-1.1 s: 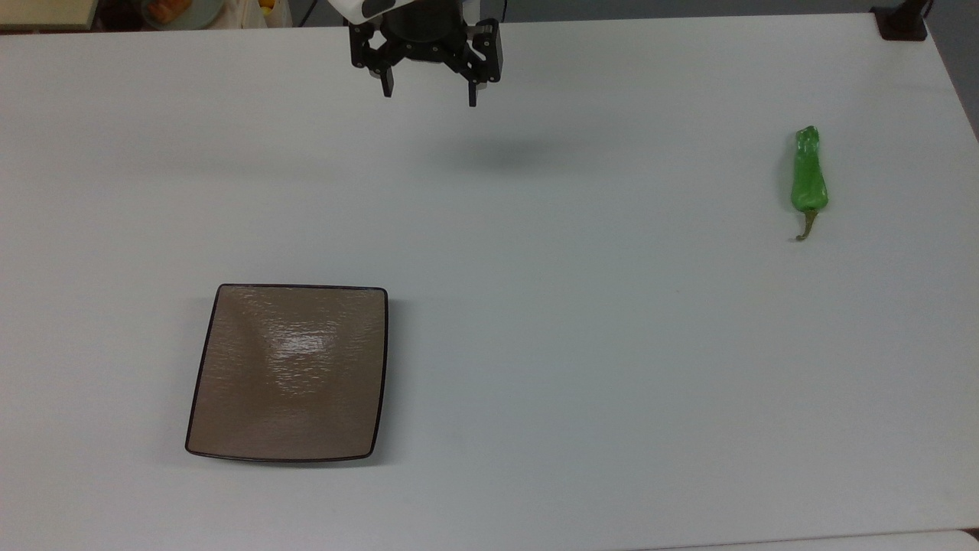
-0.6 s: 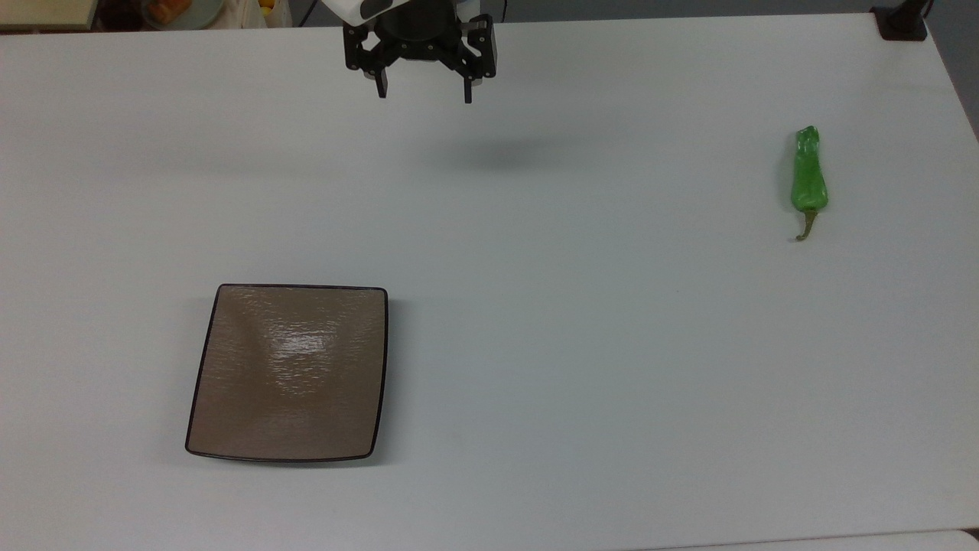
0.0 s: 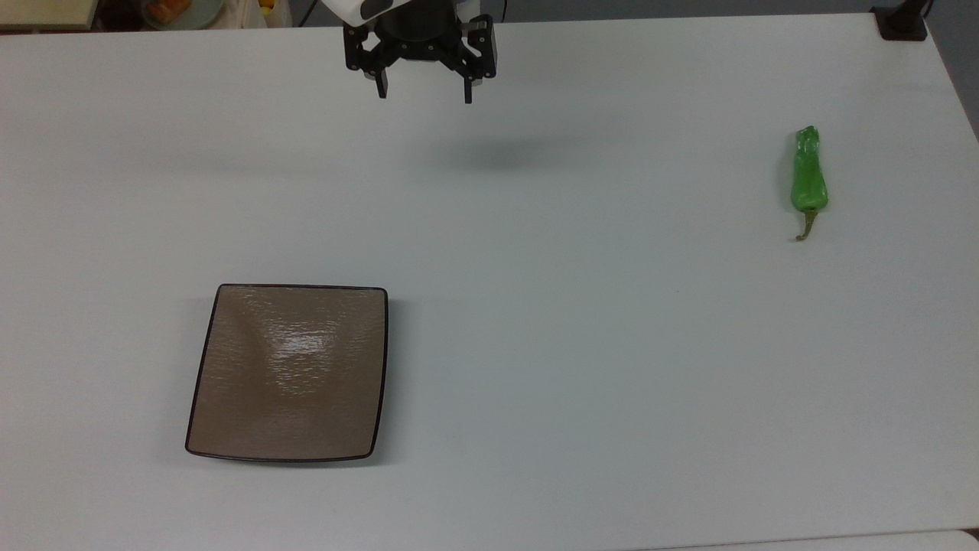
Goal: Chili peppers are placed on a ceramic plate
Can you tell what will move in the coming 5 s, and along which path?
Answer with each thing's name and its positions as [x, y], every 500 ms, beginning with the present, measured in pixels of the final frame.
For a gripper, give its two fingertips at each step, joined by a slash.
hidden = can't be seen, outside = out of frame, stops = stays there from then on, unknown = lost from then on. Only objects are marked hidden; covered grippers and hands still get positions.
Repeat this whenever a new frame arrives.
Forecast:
green chili pepper: [808, 179] [808, 179] [808, 179] [808, 179] [808, 179] [808, 179] [808, 179] [812, 181] [821, 181] [787, 143] [670, 109]
gripper: [386, 95]/[464, 100] [443, 132]/[520, 130] [563, 158]/[642, 151] [668, 178]/[748, 172] [741, 161]/[816, 153] [765, 155]/[833, 149] [782, 169]/[848, 164] [796, 189]/[828, 189] [808, 189]/[836, 188] [782, 159]/[810, 157] [663, 103]/[691, 97]

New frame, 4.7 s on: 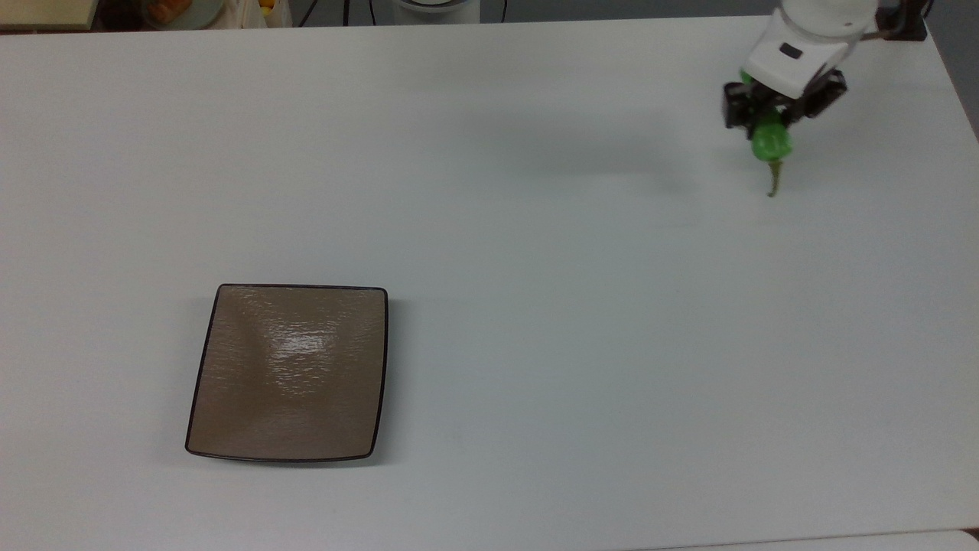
green chili pepper: [766, 129] [622, 99] [517, 114] [476, 186] [409, 262] [324, 319] [299, 352] [301, 363] stops
gripper: [751, 138]/[779, 135] [605, 95]/[634, 89] [479, 112]/[511, 107] [462, 184]/[496, 181] [395, 277]/[429, 278] [303, 325]/[337, 329] [275, 340]/[325, 348] [263, 331]/[343, 344] [286, 261]/[366, 271] [321, 159]/[403, 162] [373, 87]/[454, 83]

